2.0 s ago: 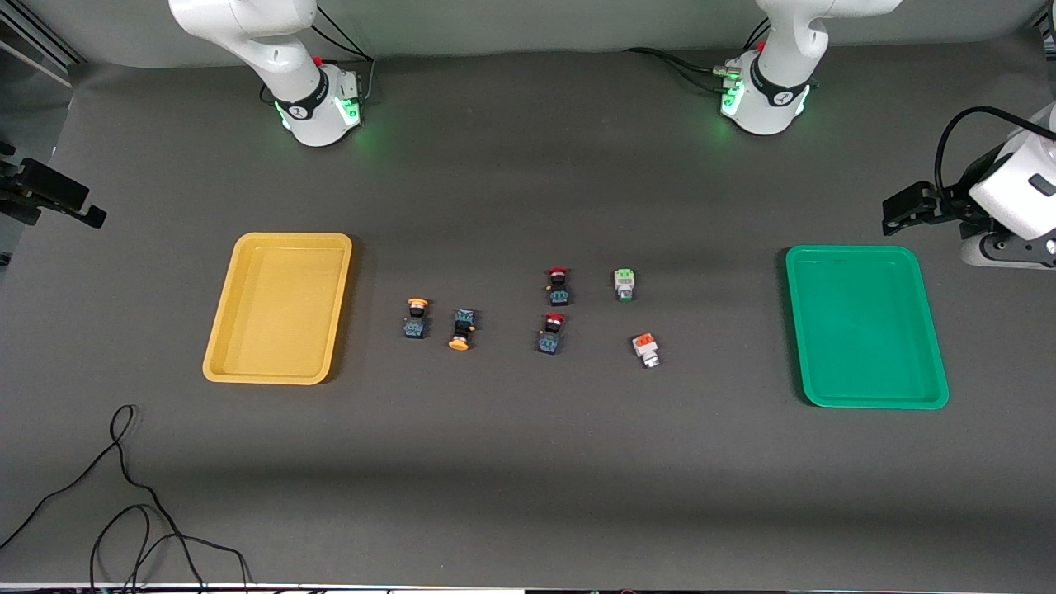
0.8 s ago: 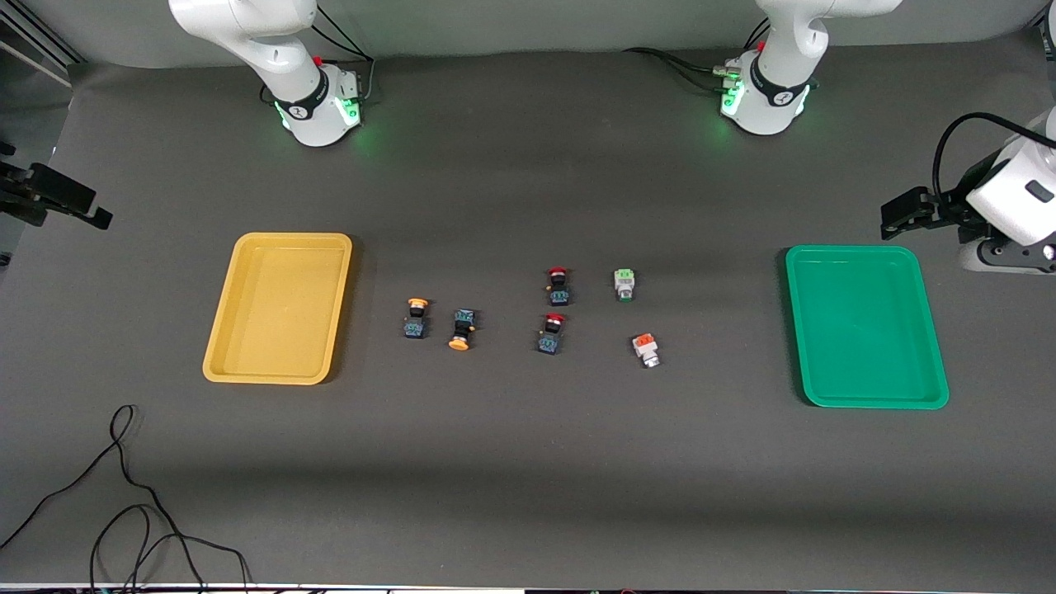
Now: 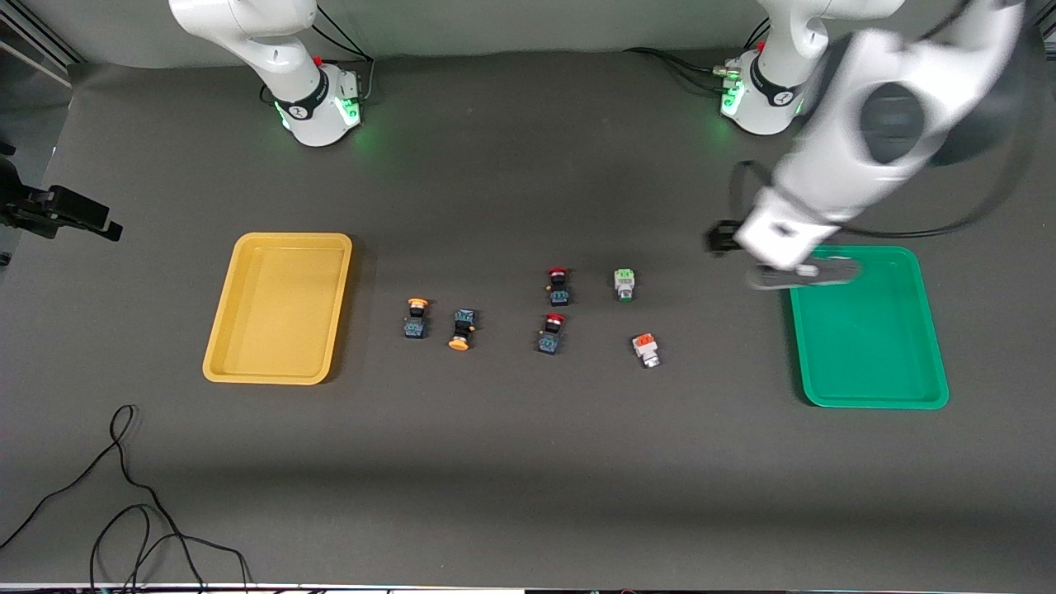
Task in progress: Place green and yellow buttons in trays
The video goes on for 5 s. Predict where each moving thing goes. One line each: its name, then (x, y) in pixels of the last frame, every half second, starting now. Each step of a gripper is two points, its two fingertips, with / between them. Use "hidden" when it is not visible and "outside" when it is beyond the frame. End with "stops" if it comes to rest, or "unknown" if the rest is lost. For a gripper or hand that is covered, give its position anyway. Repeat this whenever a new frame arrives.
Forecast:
white button with green top: (624, 284) (624, 284) hidden hidden hidden (853, 292) (855, 315) (851, 325) (843, 328) hidden (843, 328)
yellow-capped black button: (416, 318) (416, 318) (416, 318) (416, 318) (416, 318) (416, 318) (418, 318) (397, 309) (363, 295) (258, 290) (291, 300)
robot's left gripper: (718, 252)/(775, 246) (616, 264)/(662, 258) (597, 280)/(639, 279) (607, 282)/(627, 282) (652, 290)/(673, 286) (823, 285)/(847, 281) (872, 312)/(893, 310) (833, 326)/(856, 326) (888, 322)/(942, 321) (776, 332)/(829, 332) (640, 327)/(688, 319)
robot's right gripper: (58, 233)/(117, 235) (76, 234)/(134, 237) (171, 242)/(229, 245) (281, 284)/(333, 292) (340, 312)/(385, 320) (379, 321)/(421, 328) (393, 326)/(433, 332) (408, 332)/(426, 334) (351, 310)/(372, 313) (250, 304)/(271, 304) (284, 310)/(302, 310)

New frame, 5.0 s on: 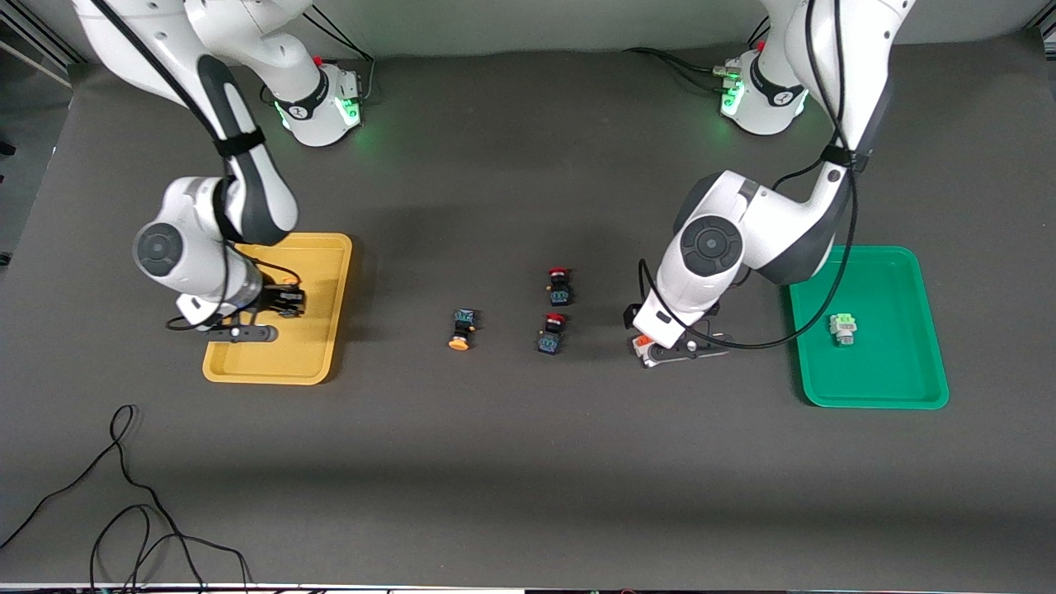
white button with orange top: (645, 348) hidden hidden hidden (921, 304) (921, 312) (895, 312) stops
yellow-capped black button: (290, 300) (312, 304) (312, 304) hidden (312, 304) (312, 304) (312, 304) (312, 304) hidden (312, 304) (312, 304)
yellow-capped black button: (462, 328) (462, 328) (462, 328) (462, 328) (462, 328) (464, 331) (463, 332) (427, 326) (320, 303) (240, 299) (235, 300)
robot's left gripper: (641, 326)/(689, 319) (633, 353)/(673, 337) (635, 349)/(657, 340) (667, 346)/(686, 338) (828, 300)/(852, 296) (934, 307)/(958, 306) (882, 307)/(903, 308) (910, 304)/(962, 306) (983, 266)/(1050, 265) (930, 222)/(999, 227) (878, 220)/(948, 226)
robot's right gripper: (283, 310)/(301, 310) (294, 311)/(320, 312) (290, 305)/(331, 311) (345, 303)/(389, 316) (420, 320)/(461, 334) (444, 331)/(483, 344) (455, 338)/(474, 344) (424, 333)/(439, 338) (294, 309)/(311, 311) (225, 311)/(241, 310) (228, 311)/(245, 310)

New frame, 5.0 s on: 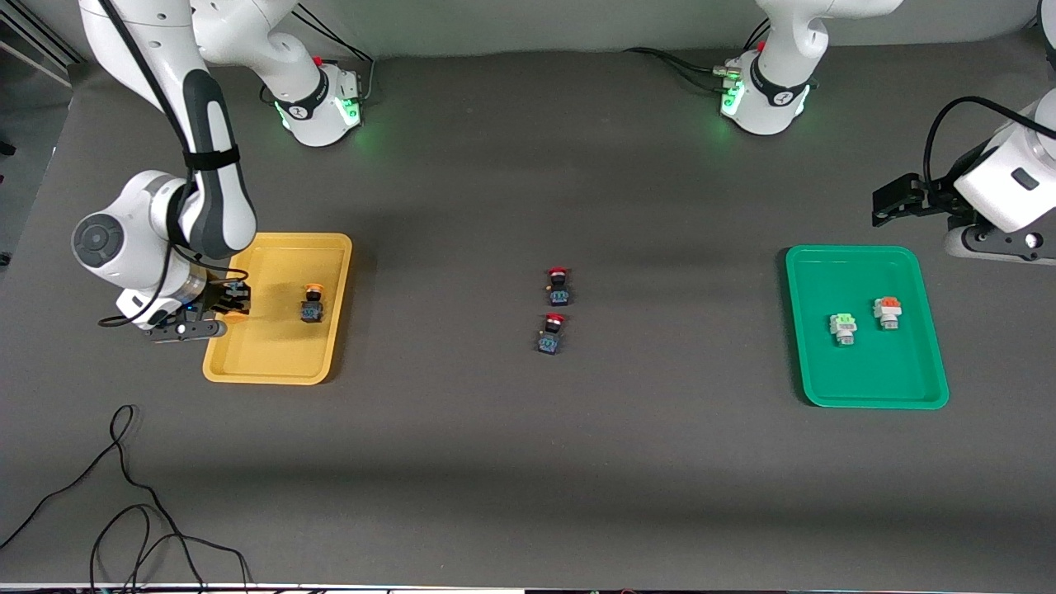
yellow-capped black button: (234, 300) (261, 305) stops
robot's right gripper: (228, 311)/(244, 310) (256, 315)/(271, 313) (257, 315)/(274, 313) (246, 320)/(283, 314) (214, 306)/(251, 301) (143, 256)/(194, 258) (95, 230)/(155, 233) (95, 232)/(155, 236) (97, 242)/(157, 246) (74, 257)/(131, 262) (51, 245)/(110, 247)

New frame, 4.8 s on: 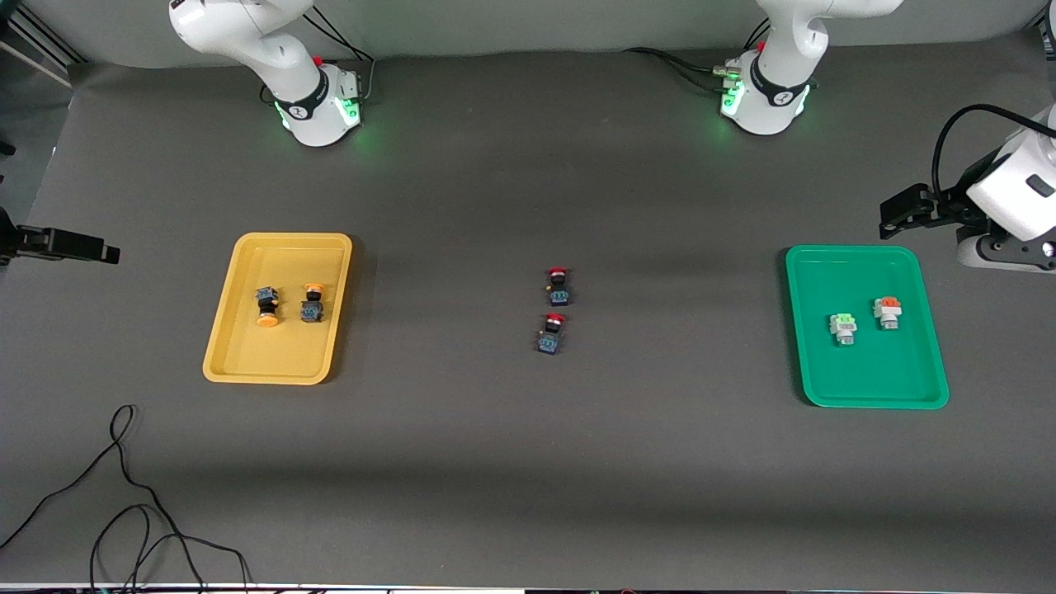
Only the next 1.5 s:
robot's right gripper: (59, 253)/(116, 256) (38, 241)/(100, 241) (37, 240)/(102, 239) (54, 226)/(120, 223)

